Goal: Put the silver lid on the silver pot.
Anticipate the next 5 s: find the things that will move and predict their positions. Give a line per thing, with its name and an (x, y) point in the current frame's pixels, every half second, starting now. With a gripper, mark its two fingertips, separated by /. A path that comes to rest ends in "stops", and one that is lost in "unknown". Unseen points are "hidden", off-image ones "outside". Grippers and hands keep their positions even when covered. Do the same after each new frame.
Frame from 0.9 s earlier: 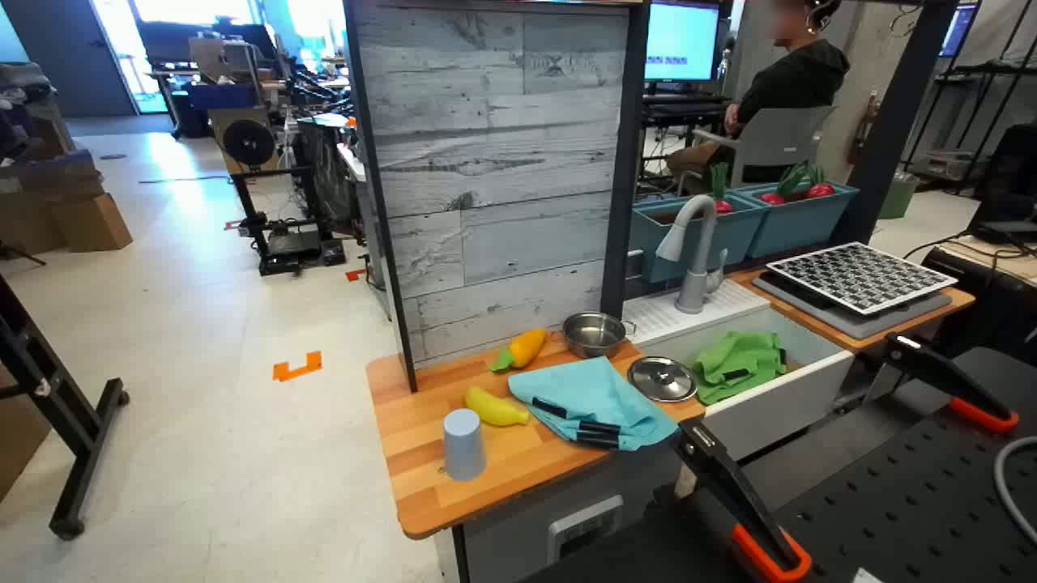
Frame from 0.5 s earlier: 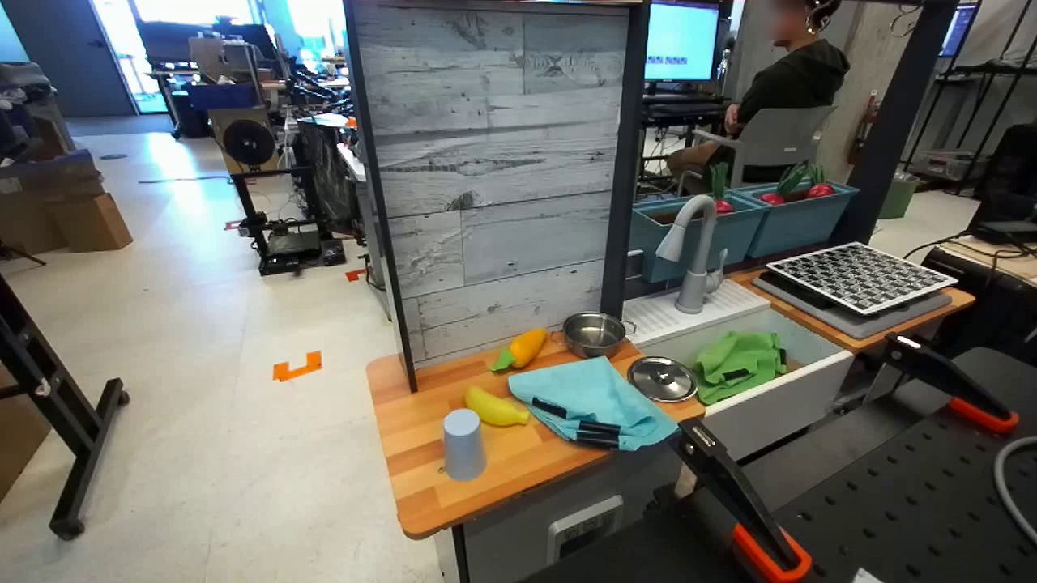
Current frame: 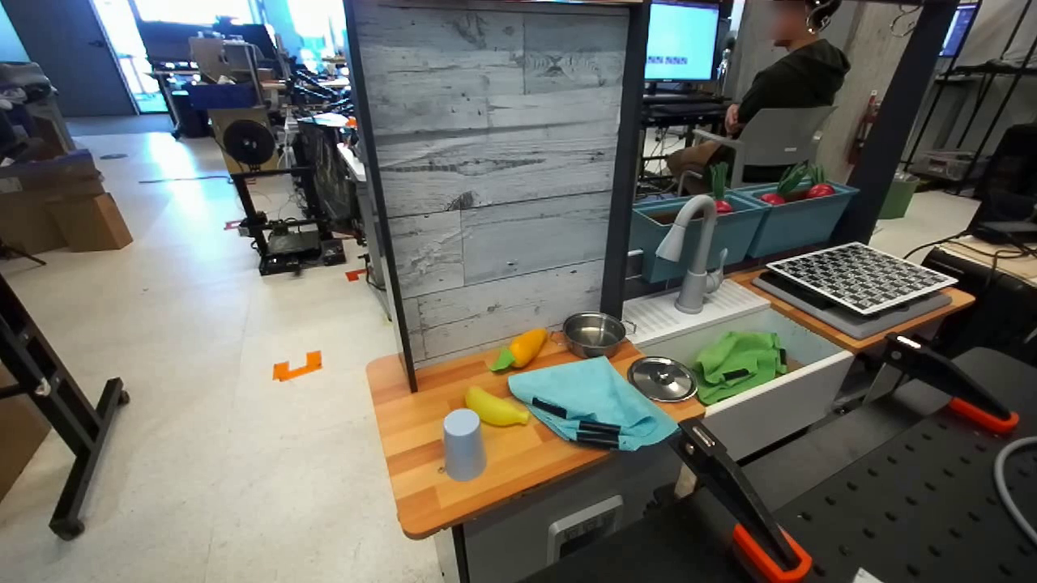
gripper: outside (896, 128)/(804, 123) (776, 257)/(695, 255) (709, 345)/(639, 343) (692, 381)/(630, 376) (691, 373)/(631, 366) (692, 372)/(632, 364) (689, 381)/(640, 374) (669, 377)/(652, 374) stops

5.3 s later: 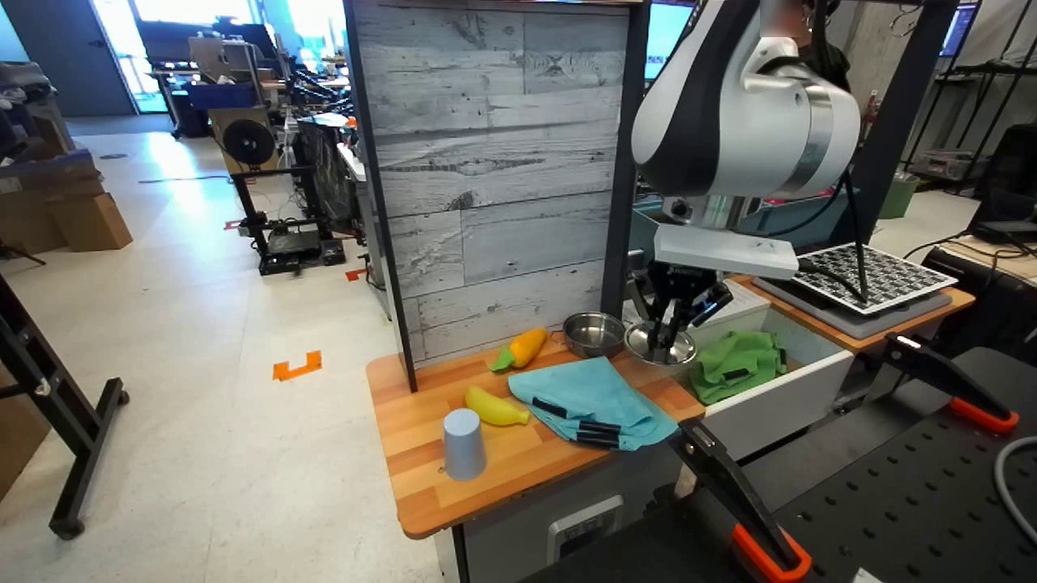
silver lid: (659, 343) (642, 323) (625, 303) (607, 318) (602, 330) (598, 327) stops
gripper: (666, 344)/(653, 342) (649, 315)/(636, 313) (631, 305)/(618, 302) (613, 320)/(601, 317) (608, 331)/(596, 328) (602, 326)/(591, 323) (597, 327)/(586, 324) (598, 331)/(587, 328) (607, 332)/(579, 325) (618, 330)/(564, 316) (604, 331)/(545, 322)

